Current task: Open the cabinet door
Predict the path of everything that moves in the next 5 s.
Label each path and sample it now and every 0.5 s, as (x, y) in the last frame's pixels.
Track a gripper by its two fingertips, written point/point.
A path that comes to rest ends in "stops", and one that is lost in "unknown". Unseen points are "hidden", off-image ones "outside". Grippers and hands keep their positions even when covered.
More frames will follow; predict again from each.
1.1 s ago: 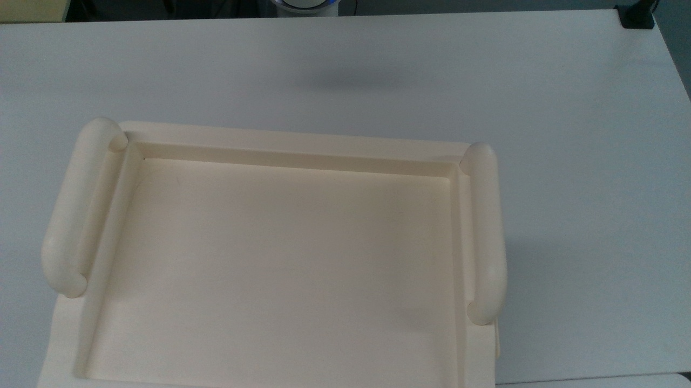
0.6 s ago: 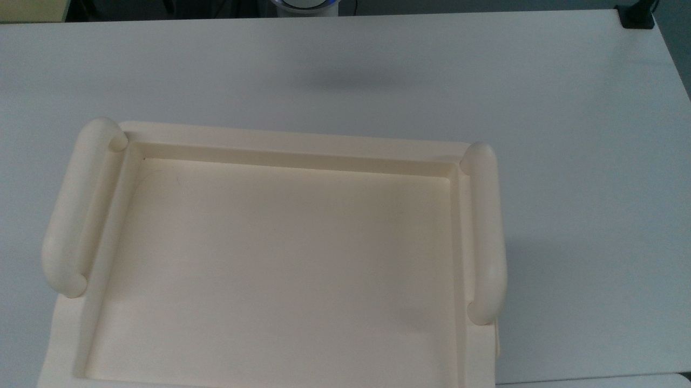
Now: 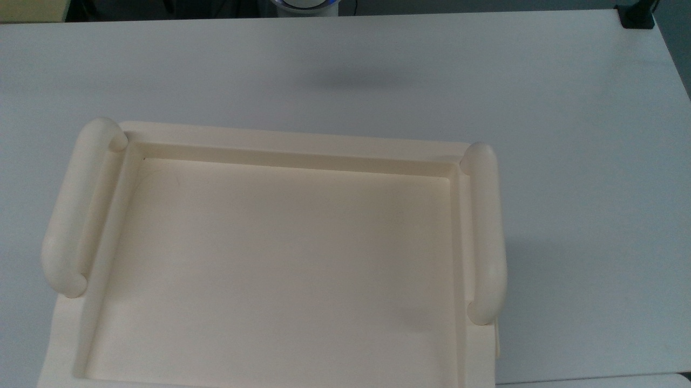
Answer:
gripper: outside (264, 3)/outside (263, 4)/outside (276, 7)/(312, 1) (294, 12)/(299, 11) (296, 34)/(301, 33) (340, 66)/(355, 64) (368, 132)/(394, 129) (386, 175)/(428, 173) (390, 195)/(430, 197) (405, 197)/(416, 198)

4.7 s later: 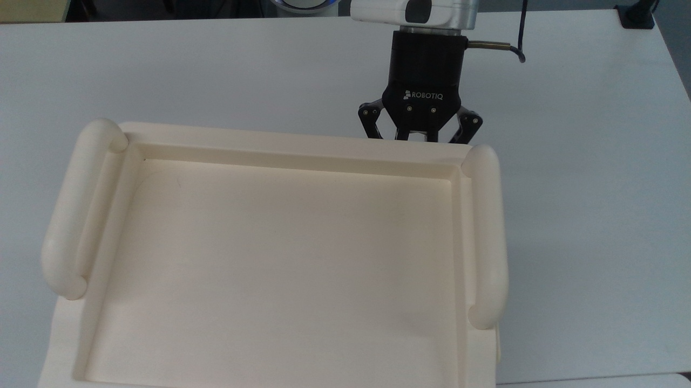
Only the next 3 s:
cream cabinet door: hidden hidden hidden (312, 165) (308, 154) stops
gripper: (400, 196)/(426, 197) (405, 196)/(416, 197) (405, 174)/(415, 175) (384, 118)/(396, 118) (315, 76)/(365, 69) (257, 4)/outside outside

